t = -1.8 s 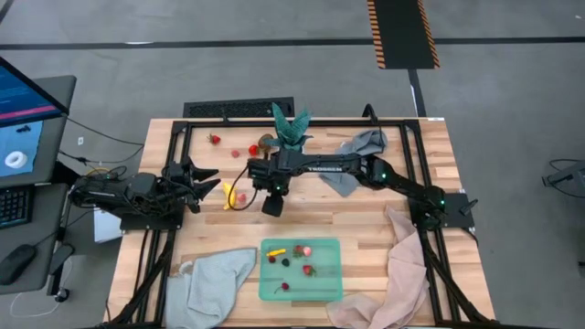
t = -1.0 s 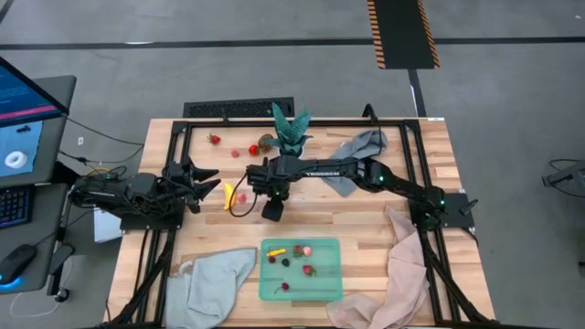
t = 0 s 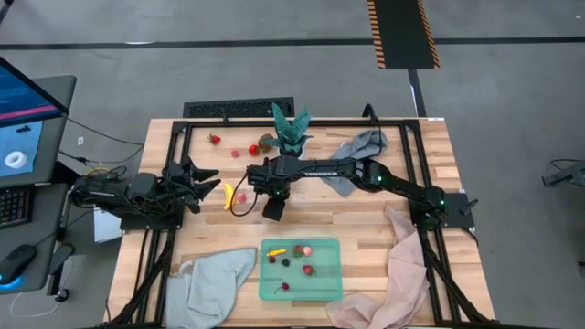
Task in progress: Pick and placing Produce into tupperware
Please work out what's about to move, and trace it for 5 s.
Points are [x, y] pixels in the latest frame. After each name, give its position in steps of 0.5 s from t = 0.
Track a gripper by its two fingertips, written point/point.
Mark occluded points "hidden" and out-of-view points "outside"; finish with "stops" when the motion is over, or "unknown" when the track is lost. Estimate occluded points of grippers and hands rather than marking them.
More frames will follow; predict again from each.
robot's left gripper: [219, 171]/[221, 180] [219, 171]/[221, 179] [219, 171]/[221, 180] [219, 171]/[221, 179] [219, 171]/[221, 179] [220, 172]/[221, 180] [221, 174]/[222, 182] [221, 176]/[223, 183] [221, 176]/[223, 183] [220, 176]/[220, 184] [228, 181]/[229, 190]
robot's right gripper: [276, 209]/[278, 204] [275, 208]/[275, 205] [272, 211]/[273, 208] [270, 213]/[271, 209] [274, 240]/[275, 236] [277, 264]/[278, 260] [276, 267]/[280, 253] [269, 265]/[273, 251] [270, 250]/[270, 250] [265, 236]/[265, 233] [268, 232]/[268, 228]

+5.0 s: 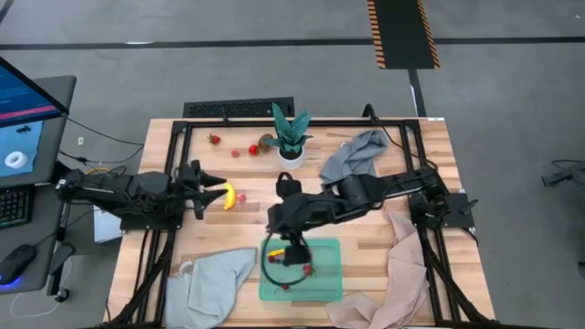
robot's left gripper: [228, 181]/[229, 190] [238, 183]/[240, 192] [239, 185]/[240, 194] [236, 183]/[240, 190] [240, 188]/[244, 195] [241, 191]/[244, 198] [239, 188]/[245, 199] [239, 191]/[245, 203] [241, 192]/[245, 201] [251, 195]/[253, 201] [276, 208]/[276, 214]
robot's right gripper: [268, 232]/[268, 228] [289, 227]/[288, 222] [329, 206]/[328, 203] [335, 205]/[335, 201] [336, 213]/[335, 210] [337, 214]/[336, 211] [337, 214]/[336, 211] [337, 214]/[336, 211] [338, 219]/[337, 216] stops

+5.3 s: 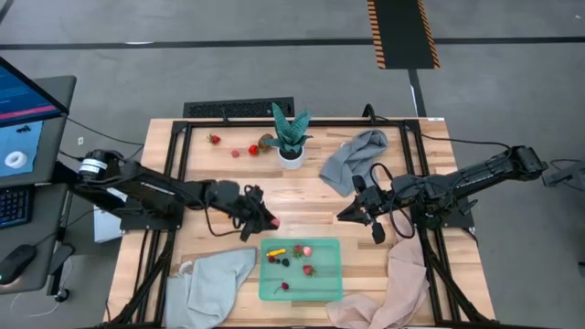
pink raspberry: [275, 223] [271, 241] [272, 251] [278, 256] [280, 279] [281, 290] stops
robot's left gripper: [279, 223]/[278, 229] [273, 244]/[272, 251] [279, 255]/[277, 263] [281, 248]/[281, 255] [283, 242]/[283, 256] [251, 199]/[260, 207] [218, 189]/[230, 192] [219, 189]/[231, 191] [216, 192]/[229, 192] stops
robot's right gripper: [338, 219]/[337, 216] [338, 219]/[337, 216] [338, 219]/[337, 216] [338, 219]/[337, 216] [338, 219]/[337, 216] [338, 219]/[337, 216] [337, 215]/[336, 211] [335, 205]/[334, 202] [335, 209]/[335, 206] [338, 217]/[337, 214] [339, 220]/[338, 216]

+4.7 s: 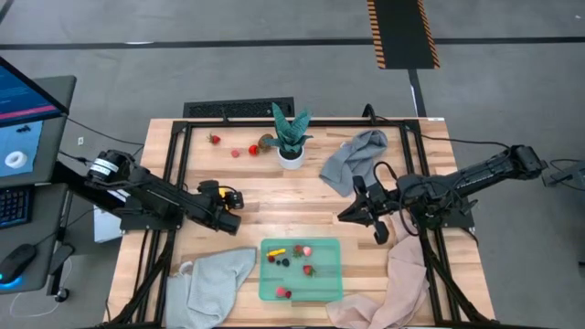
yellow banana: [223, 200] [223, 200] [224, 200] hidden hidden hidden [255, 188] [274, 207] [287, 242] [294, 260] [303, 273]
red strawberry: [308, 270] [308, 270] [308, 270] [308, 270] [308, 270] [308, 270] [308, 270] [308, 270] [308, 270] [308, 270] [319, 276]
robot's left gripper: [216, 195]/[229, 194] [217, 197]/[229, 196] [218, 202]/[231, 202] [222, 200]/[230, 201] [222, 199]/[231, 199] [230, 194]/[238, 195] [255, 186]/[262, 188] [275, 213]/[282, 217] [288, 255]/[293, 263] [289, 257]/[294, 266] [284, 244]/[292, 256]

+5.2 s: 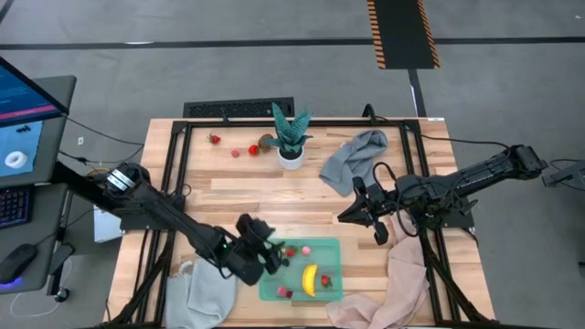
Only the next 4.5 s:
robot's left gripper: [276, 228]/[285, 240] [258, 191]/[268, 203] [238, 162]/[246, 172] [227, 146]/[233, 153] [237, 136]/[240, 143] [240, 135]/[243, 141] [219, 129]/[225, 132] [227, 145]/[236, 151] [231, 147]/[241, 153] [232, 150]/[242, 156]

